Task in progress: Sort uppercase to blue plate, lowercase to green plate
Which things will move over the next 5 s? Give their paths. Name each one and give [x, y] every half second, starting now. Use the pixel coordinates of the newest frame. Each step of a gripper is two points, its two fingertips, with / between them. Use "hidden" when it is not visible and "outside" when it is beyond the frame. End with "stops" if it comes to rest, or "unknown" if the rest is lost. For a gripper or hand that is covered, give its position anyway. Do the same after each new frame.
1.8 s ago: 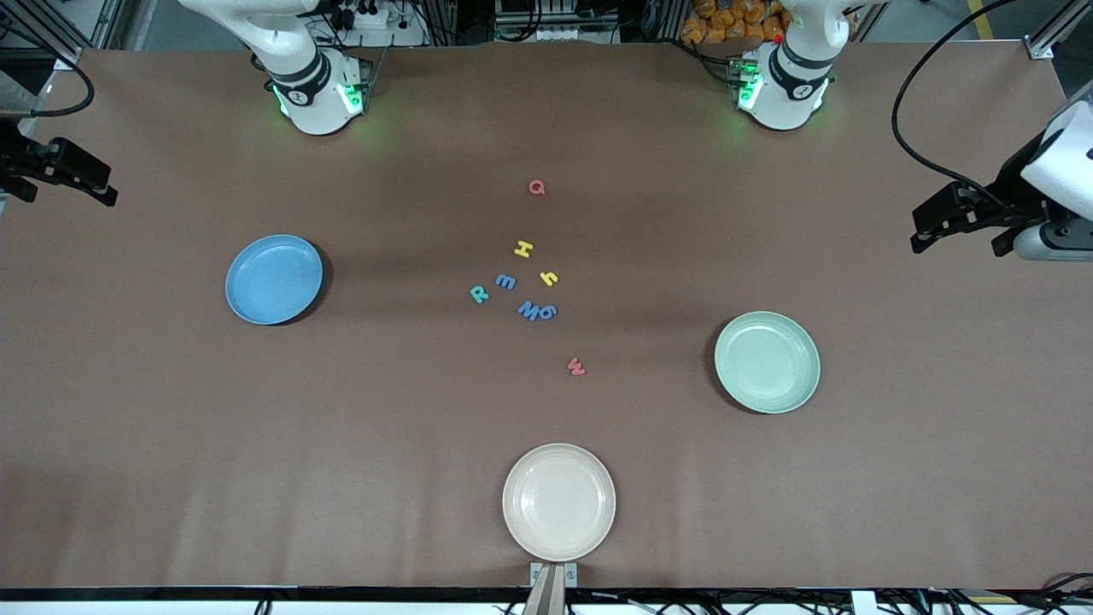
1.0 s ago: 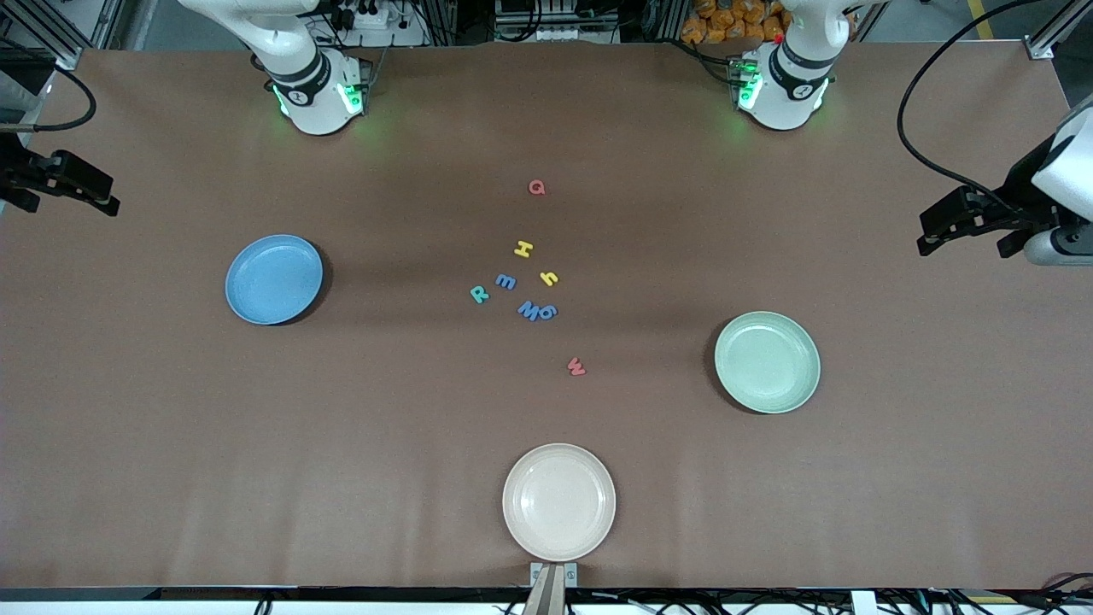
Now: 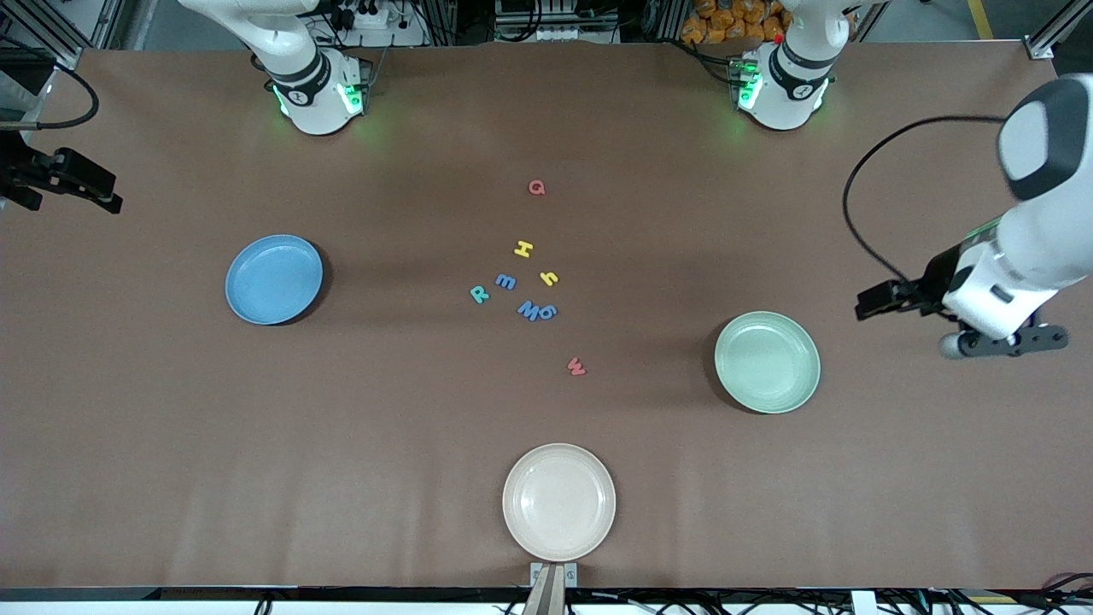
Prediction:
robot's left gripper: [860, 316]/[918, 310] [802, 342]/[851, 330] [725, 362]/[772, 344] [646, 373]/[690, 354] [621, 379]/[659, 352] [601, 384]/[634, 354] [574, 368]/[609, 341] [569, 372]/[604, 346] stops
robot's right gripper: [46, 205]/[120, 208] [48, 204]/[121, 206] [51, 203]/[124, 205] [153, 195]/[222, 202] [247, 190]/[310, 199] [326, 190]/[384, 195] [398, 188]/[451, 185] [453, 184]/[500, 179] [472, 186]/[515, 181] [495, 181]/[536, 181] [513, 180]/[553, 182]

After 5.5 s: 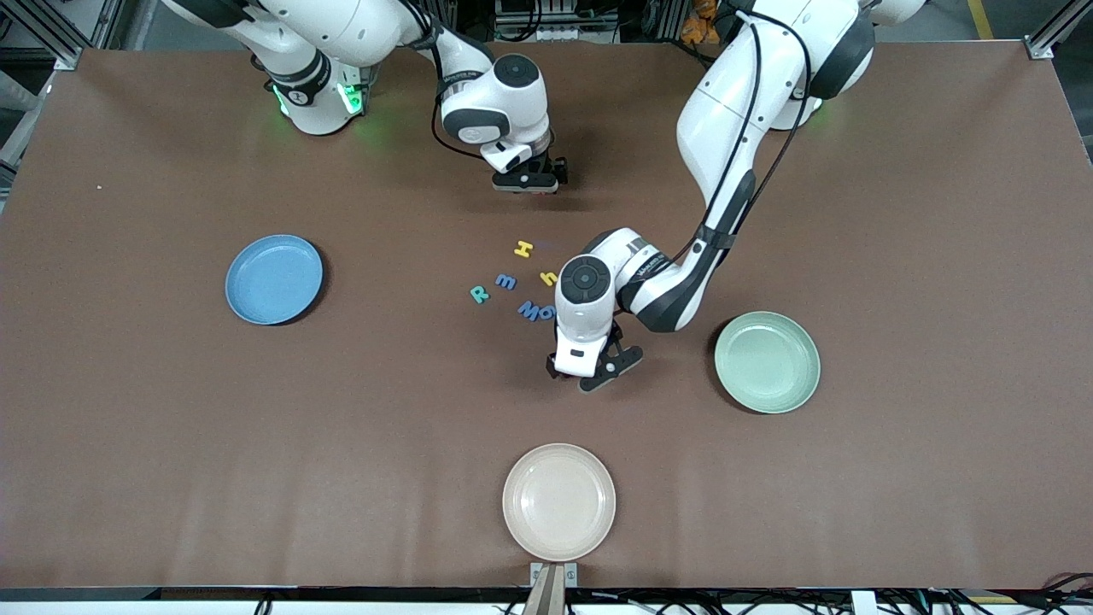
robot's left gripper: [565, 373]/[601, 350] [566, 372]/[602, 349] [575, 367]/[593, 355] [584, 368]/[595, 360] [672, 402]/[683, 392] [758, 397]/[770, 388] [769, 364]/[780, 356] [754, 365]/[789, 342] [760, 370]/[802, 346] [694, 357]/[736, 335] [631, 334]/[671, 313]
robot's right gripper: [516, 191]/[553, 191] [521, 193]/[552, 194] [524, 193]/[550, 194] [528, 191]/[550, 191] [534, 190]/[549, 190] [534, 190]/[549, 190] [531, 202]/[546, 201] [521, 212]/[537, 212] [507, 213]/[523, 211] [426, 240]/[443, 234] [333, 276]/[348, 266]

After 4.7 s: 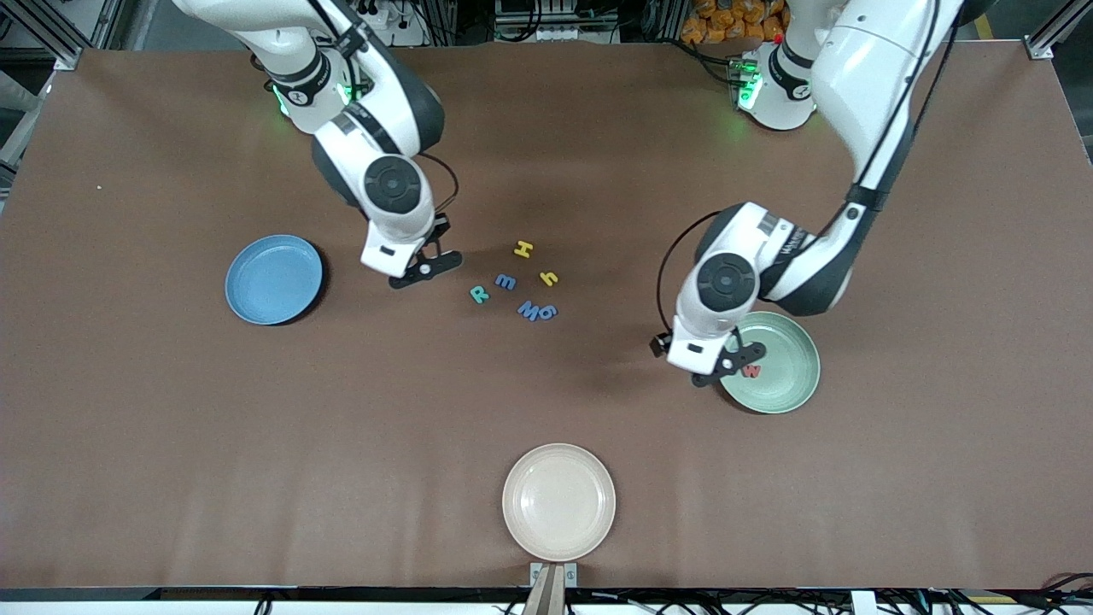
robot's left gripper: [668, 349]/[710, 328] [616, 326]/[656, 305] [585, 312]/[620, 286] [549, 304]/[583, 277] [519, 306]/[547, 275] [499, 309]/[522, 274] [502, 311]/[518, 273] [499, 304]/[515, 268] [496, 304]/[512, 268] [495, 301]/[510, 268] [496, 295]/[501, 284]
robot's right gripper: [403, 249]/[420, 243] [292, 286]/[307, 274] [260, 295]/[273, 283] [280, 285]/[292, 274] [294, 279]/[306, 268] [295, 278]/[308, 267] [294, 279]/[310, 265] [294, 282]/[313, 266] [296, 285]/[328, 263] [302, 283]/[338, 261] [308, 281]/[344, 259]

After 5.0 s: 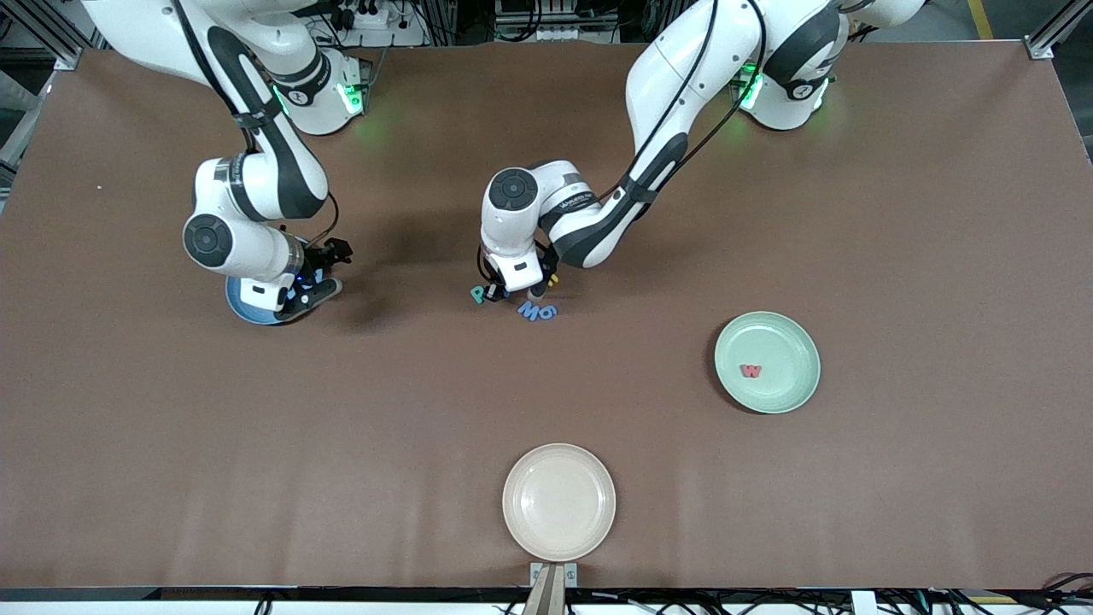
robot's left gripper: [496, 295]/[501, 284] [517, 305]/[521, 293] [598, 353]/[601, 339] [702, 376]/[705, 362] [762, 366]/[767, 354] [767, 361]/[777, 340] [779, 369]/[799, 327] [776, 347]/[795, 308] [774, 343]/[798, 308] [780, 356]/[818, 332] [809, 379]/[855, 358]
robot's right gripper: [310, 280]/[346, 259] [340, 268]/[377, 251] [388, 258]/[427, 244] [425, 260]/[466, 249] [459, 285]/[495, 271] [459, 306]/[490, 288] [463, 308]/[492, 289] [467, 308]/[495, 287] [469, 310]/[493, 289] stops

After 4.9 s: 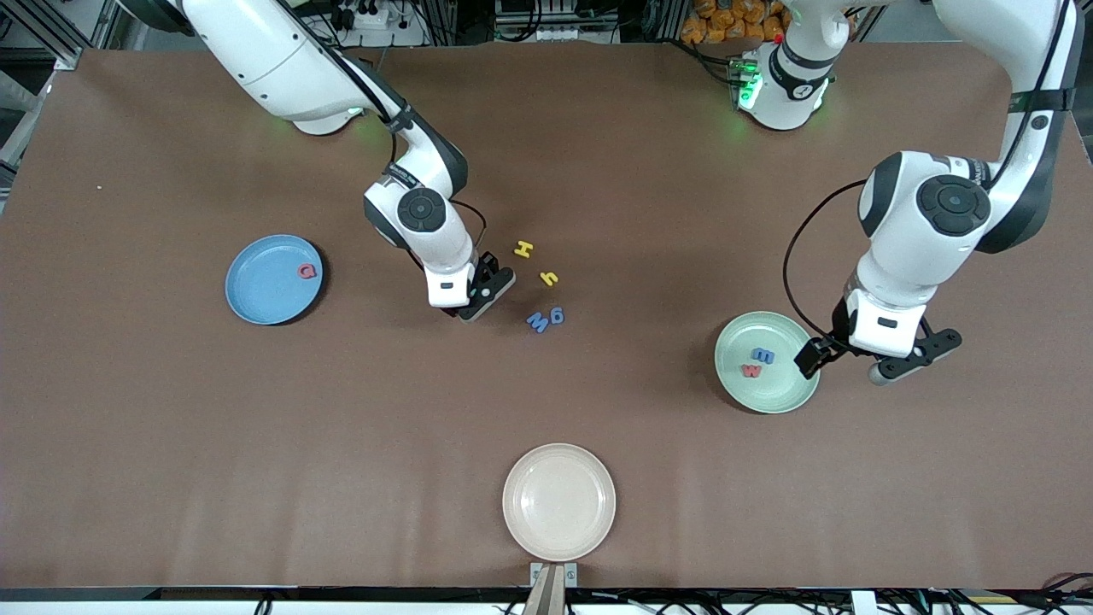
robot's left gripper: [807, 375]/[851, 353] [809, 374]/[859, 358] [813, 363]/[864, 348] [811, 355]/[862, 339] [831, 335]/[886, 318] [833, 294]/[891, 280] [814, 289]/[872, 283] [752, 315]/[805, 305] [677, 338]/[722, 316] [630, 358]/[664, 326] [570, 323]/[604, 293]
robot's right gripper: [466, 311]/[488, 290] [468, 309]/[483, 295] [470, 308]/[481, 298] [465, 305]/[475, 296] [439, 306]/[448, 297] [367, 308]/[376, 297] [287, 305]/[294, 292] [230, 301]/[237, 289] [239, 300]/[247, 288] [260, 301]/[271, 288] [300, 290]/[313, 280]

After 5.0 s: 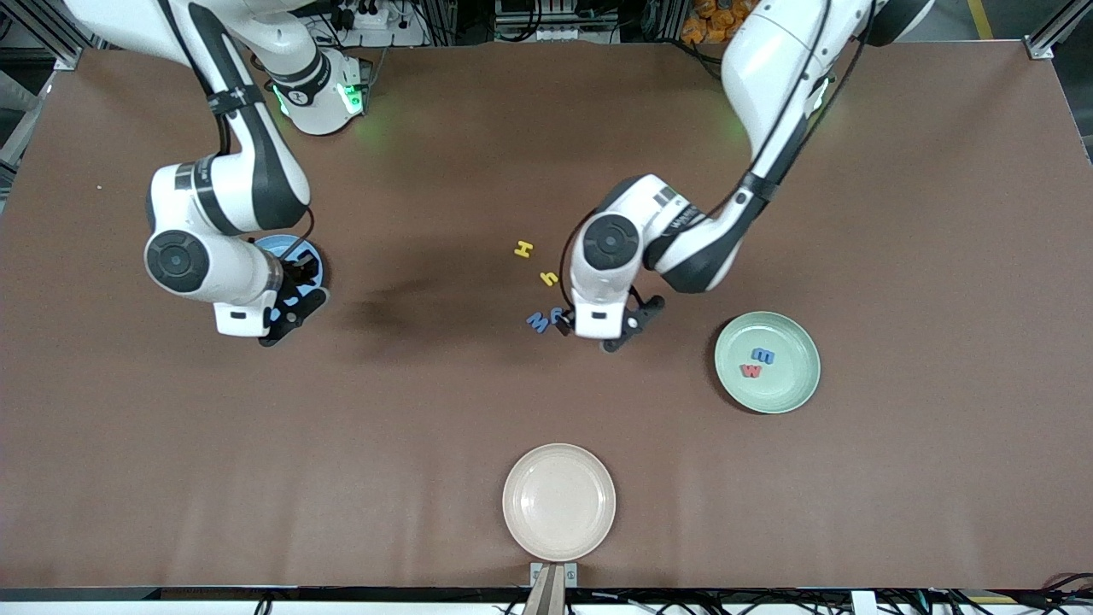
yellow lowercase letter: [548, 278] hidden hidden hidden hidden hidden hidden hidden hidden hidden [786, 367]
robot's left gripper: [576, 327]/[610, 297] [543, 305]/[576, 277] [543, 305]/[575, 278] [532, 292]/[565, 266] [534, 291]/[566, 266] [534, 291]/[565, 265] [537, 283]/[550, 271] [544, 288]/[552, 280] [612, 328]/[618, 317] [754, 389]/[758, 376] [792, 374]/[797, 363]
robot's right gripper: [297, 292]/[309, 281] [326, 289]/[341, 280] [357, 289]/[375, 280] [370, 295]/[390, 288] [397, 283]/[421, 276] [405, 278]/[432, 271] [416, 271]/[442, 264] [415, 271]/[443, 264] [461, 235]/[488, 231] [484, 223]/[520, 219] [499, 224]/[535, 227]

